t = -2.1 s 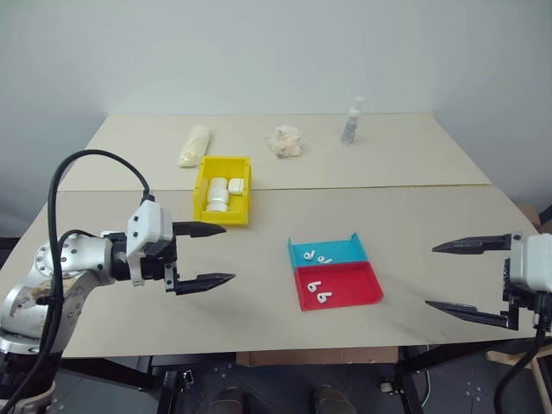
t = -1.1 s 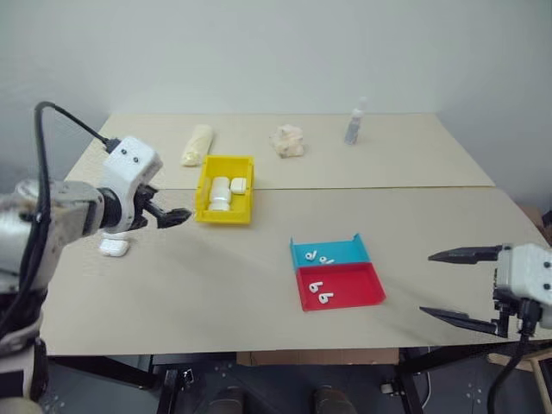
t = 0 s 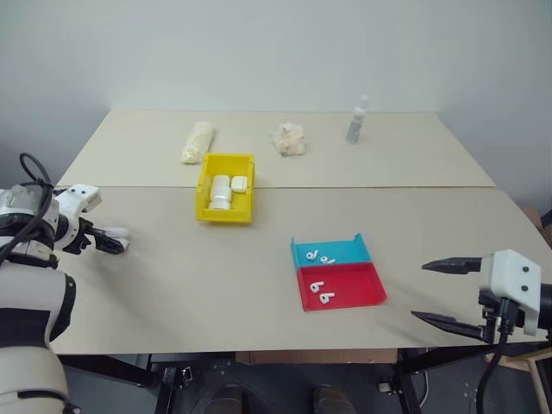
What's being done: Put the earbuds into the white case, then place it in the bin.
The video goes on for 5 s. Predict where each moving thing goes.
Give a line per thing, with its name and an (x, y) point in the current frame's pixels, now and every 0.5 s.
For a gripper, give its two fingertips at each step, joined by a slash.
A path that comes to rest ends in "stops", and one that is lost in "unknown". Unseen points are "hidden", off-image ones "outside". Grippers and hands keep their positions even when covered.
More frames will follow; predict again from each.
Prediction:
white earbud charging case: (114, 242) (114, 242) (120, 241) (118, 201) (239, 219) (250, 239) (251, 246) (246, 248) stops
left gripper: (105, 232)/(124, 249) (121, 231)/(137, 248) (120, 230)/(136, 248) (116, 194)/(141, 212) (231, 207)/(254, 236) (247, 226)/(266, 255) (250, 233)/(268, 260) (248, 234)/(263, 262) stops
right gripper: (421, 267)/(411, 311) (422, 269)/(411, 314) (423, 268)/(410, 312) (424, 265)/(411, 309) (390, 237)/(393, 288) (353, 251)/(363, 296) (326, 264)/(336, 301) (317, 276)/(326, 302) (317, 284)/(324, 300) (318, 288)/(324, 301) (319, 289)/(323, 301)

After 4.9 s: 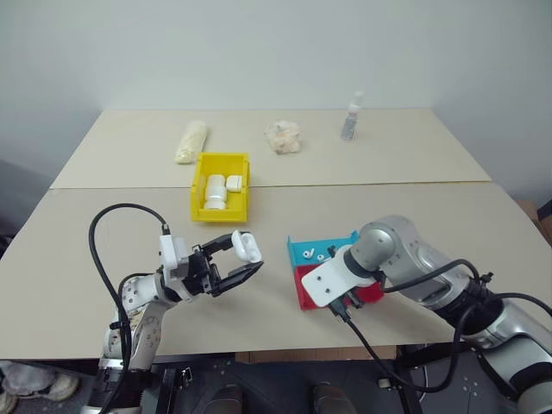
white earbud charging case: (247, 248) (247, 248) (253, 242) (255, 239) (268, 232) (283, 221) (290, 224) (292, 224) (289, 227) (271, 240) (249, 261)
white earbud: hidden hidden (323, 277) (334, 259) (339, 197) (331, 163) (303, 190) (296, 206) (294, 216) (276, 232) (253, 253)
left gripper: (248, 234)/(264, 262) (248, 234)/(264, 262) (254, 229)/(270, 258) (257, 225)/(272, 257) (273, 215)/(286, 253) (291, 202)/(303, 246) (294, 204)/(310, 249) (296, 205)/(310, 250) (295, 208)/(306, 252) (275, 224)/(285, 263) (253, 246)/(264, 280)
right gripper: (319, 289)/(323, 301) (320, 292)/(323, 300) (321, 273)/(322, 282) (332, 254)/(332, 265) (336, 188)/(332, 205) (328, 151)/(321, 173) (300, 178)/(295, 199) (292, 194)/(288, 214) (302, 193)/(297, 221) (321, 195)/(320, 227) (307, 222)/(314, 243)

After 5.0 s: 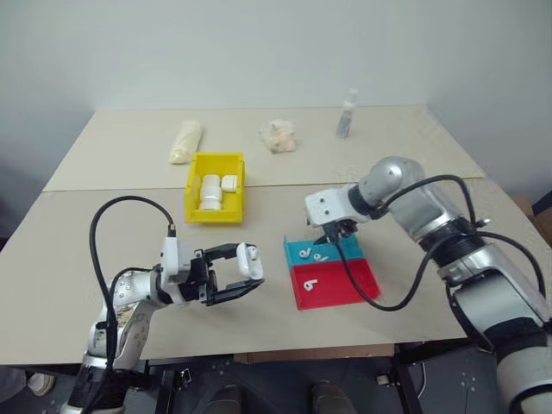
right gripper: (307, 222)/(314, 243) (300, 234)/(312, 252) (310, 238)/(321, 260) (309, 241)/(319, 260) (306, 243)/(317, 259) (307, 246)/(317, 259) (310, 248)/(319, 259) stops

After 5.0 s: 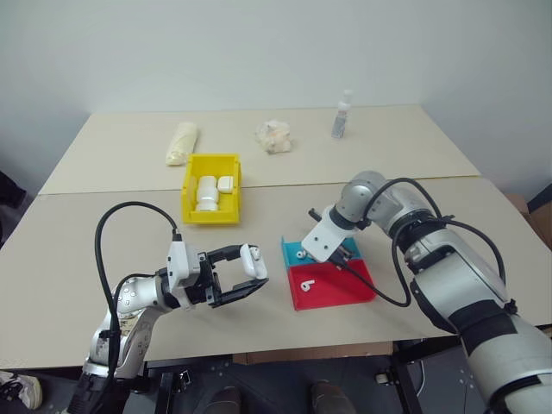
white earbud charging case: (254, 262) (260, 246) (297, 219) (309, 209) (314, 204) (313, 206) (313, 204) (319, 201) (319, 200) (306, 188) (245, 140)
white earbud: (255, 254) (263, 237) (301, 210) (312, 199) (318, 193) (317, 195) (317, 194) (322, 190) hidden hidden hidden
white earbud: hidden (323, 222) (368, 152) (345, 179) (329, 198) (324, 207) (321, 215) hidden hidden hidden hidden
left gripper: (255, 247)/(268, 279) (262, 230)/(276, 265) (300, 201)/(314, 243) (310, 190)/(328, 233) (316, 184)/(335, 227) (315, 186)/(334, 229) (314, 187)/(331, 228) (316, 185)/(336, 222) (314, 183)/(335, 219) (301, 171)/(322, 204) (234, 130)/(260, 142)
right gripper: (310, 251)/(315, 258) (318, 217)/(322, 228) (366, 141)/(360, 160) (343, 169)/(338, 185) (327, 189)/(323, 204) (326, 196)/(318, 214) (324, 200)/(311, 226) (301, 204)/(298, 208) (314, 191)/(312, 195) (352, 159)/(351, 163) (372, 185)/(371, 188)

